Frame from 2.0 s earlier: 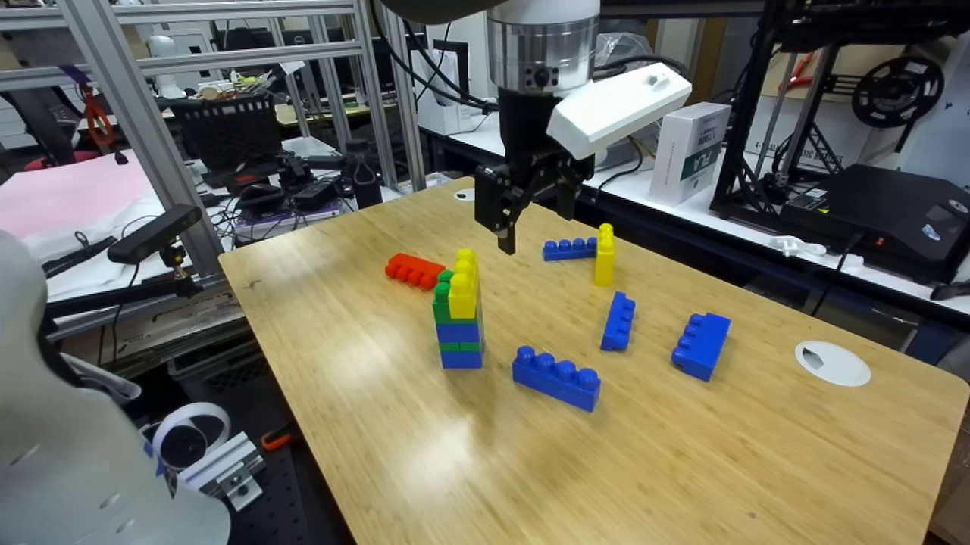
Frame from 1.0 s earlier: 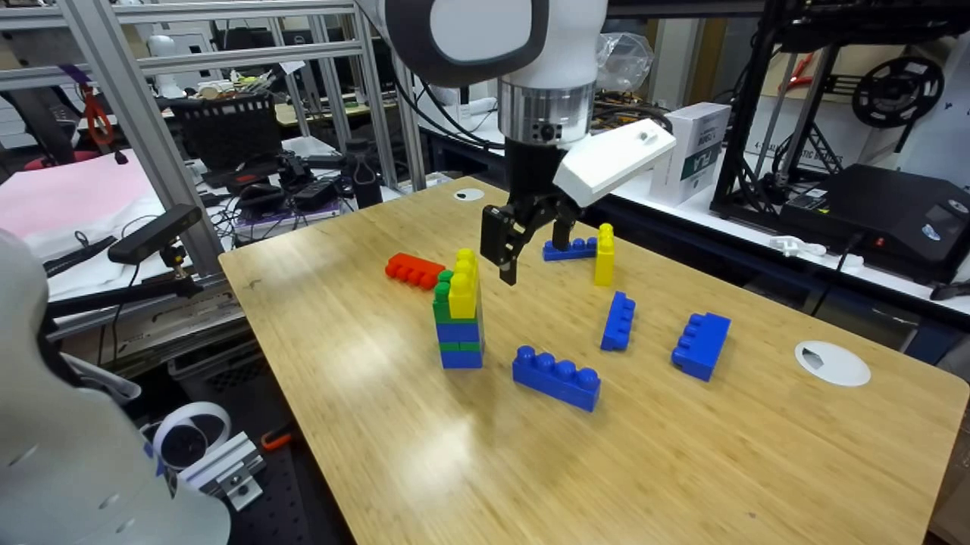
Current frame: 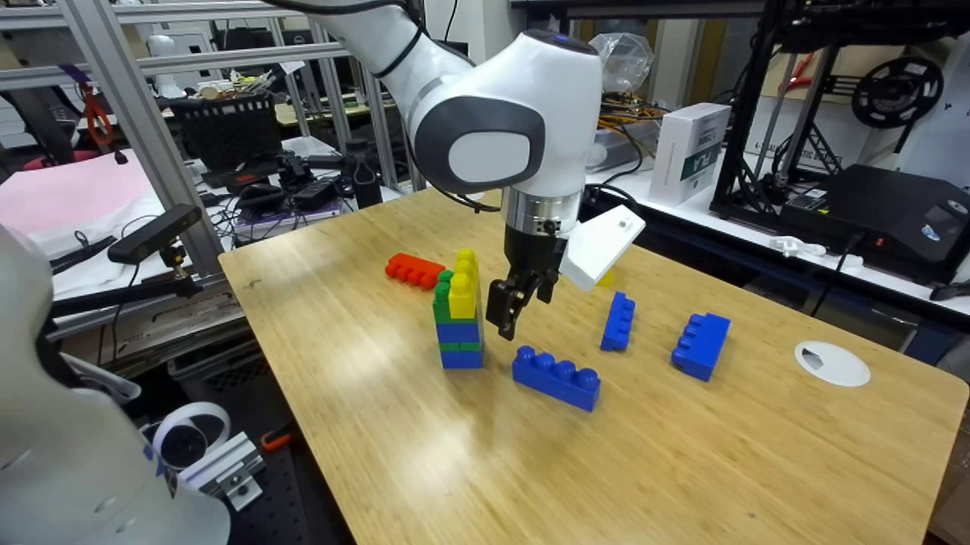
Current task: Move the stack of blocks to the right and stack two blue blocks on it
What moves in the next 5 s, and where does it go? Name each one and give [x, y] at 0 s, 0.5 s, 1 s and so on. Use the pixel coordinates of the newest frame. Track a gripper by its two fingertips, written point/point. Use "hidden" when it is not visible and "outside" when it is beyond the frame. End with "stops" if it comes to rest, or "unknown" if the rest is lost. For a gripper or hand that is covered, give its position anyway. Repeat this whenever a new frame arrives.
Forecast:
long blue four-stud block: [556, 378] [556, 378] [556, 378] [556, 378] [556, 378] [556, 378] [556, 378] [556, 378] [557, 378] [560, 376] [567, 357]
gripper: [542, 301]/[509, 336] [535, 319]/[506, 354] [544, 324]/[517, 362] [548, 340]/[523, 379] [548, 344]/[524, 381] [544, 340]/[520, 376] [543, 341]/[517, 376] [537, 339]/[511, 373] [528, 343]/[509, 370] [522, 356]/[514, 369] [524, 352]/[516, 365]

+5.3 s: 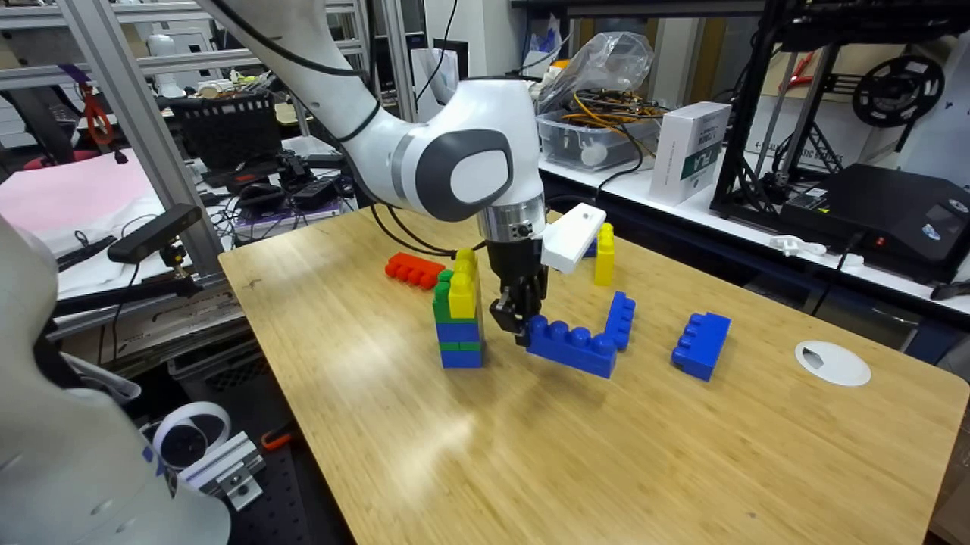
long blue four-stud block: [571, 347] [583, 307] [564, 241] [522, 188] [486, 185] [471, 201] [458, 213] [453, 211] [450, 209] [450, 208] [435, 212]
gripper: [533, 330]/[524, 343] [545, 291]/[536, 306] [532, 220]/[516, 232] [510, 161]/[489, 170] [474, 162]/[452, 167] [465, 183]/[443, 185] [466, 199]/[444, 200] [465, 195]/[443, 196] [462, 192]/[440, 192] [462, 191]/[440, 192] [456, 187]/[433, 187]

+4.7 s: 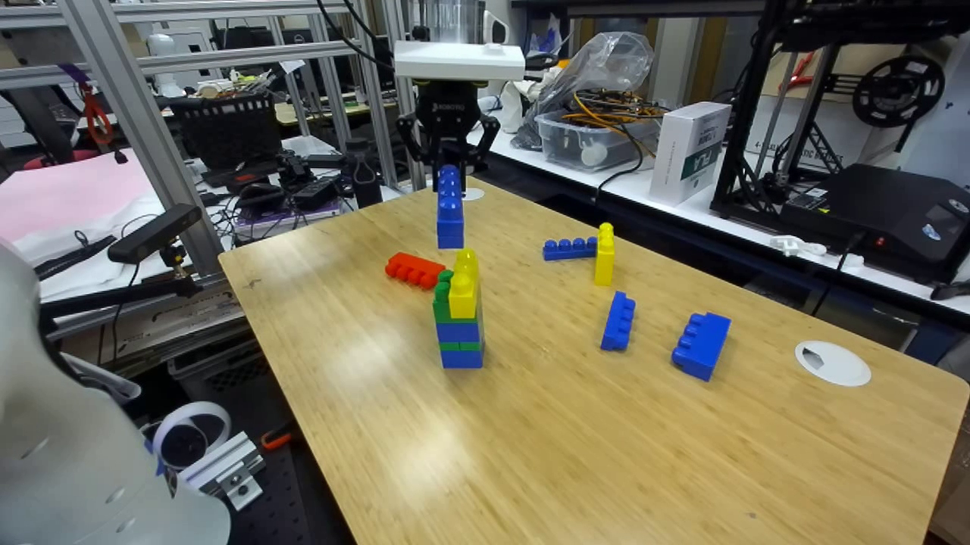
long blue four-stud block: [450, 207] [427, 215] [412, 223] [410, 233] [418, 241] [426, 250] [430, 257] [432, 262] [433, 265] [439, 268] [444, 271]
gripper: [462, 190]/[440, 190] [449, 189]/[426, 190] [432, 205]/[409, 205] [437, 214]/[415, 214] [447, 223]/[425, 222] [449, 232]/[427, 232] [451, 239]/[429, 239] [451, 241]/[430, 242] [452, 244]/[431, 245] [456, 246]/[436, 247] [460, 248]/[440, 250]

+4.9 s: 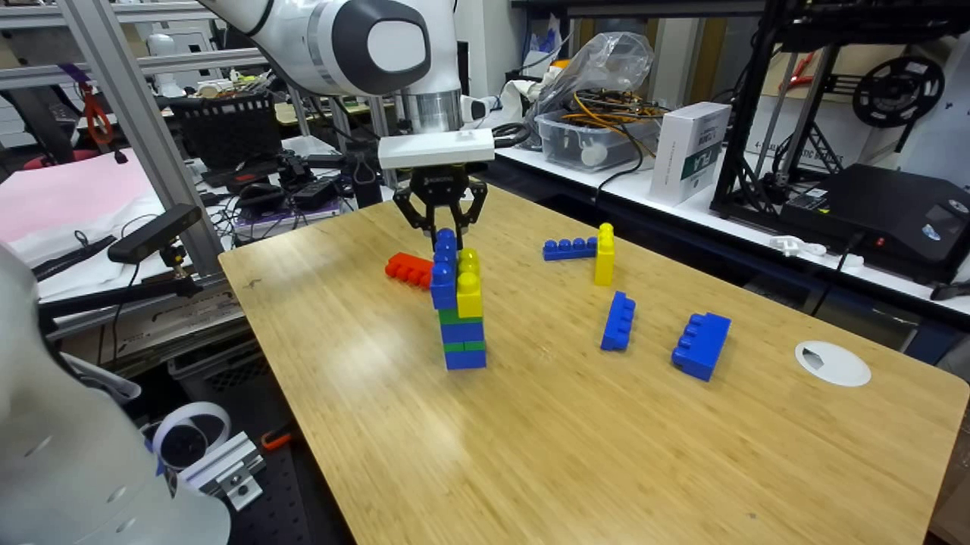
gripper: [460, 246]/[439, 249] [459, 254]/[439, 256] [459, 254]/[438, 257] [469, 238]/[422, 246] [445, 176]/[387, 188] [449, 178]/[391, 186] [458, 223]/[434, 226] [448, 232]/[447, 232] [447, 237]/[446, 237] [444, 250]/[444, 250] [441, 261]/[441, 261]

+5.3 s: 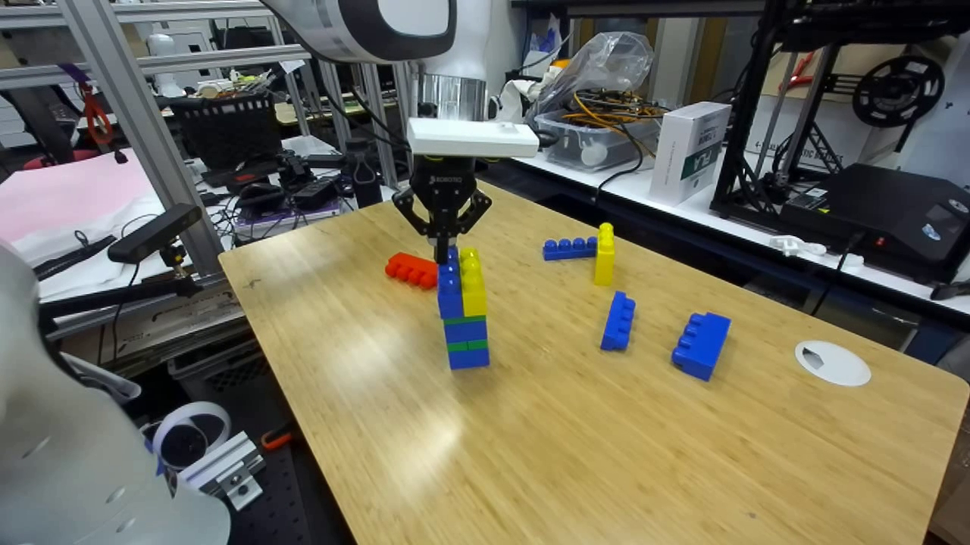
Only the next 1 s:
gripper: [443, 261]/[442, 261] [440, 258]/[439, 258] [421, 184]/[420, 184]

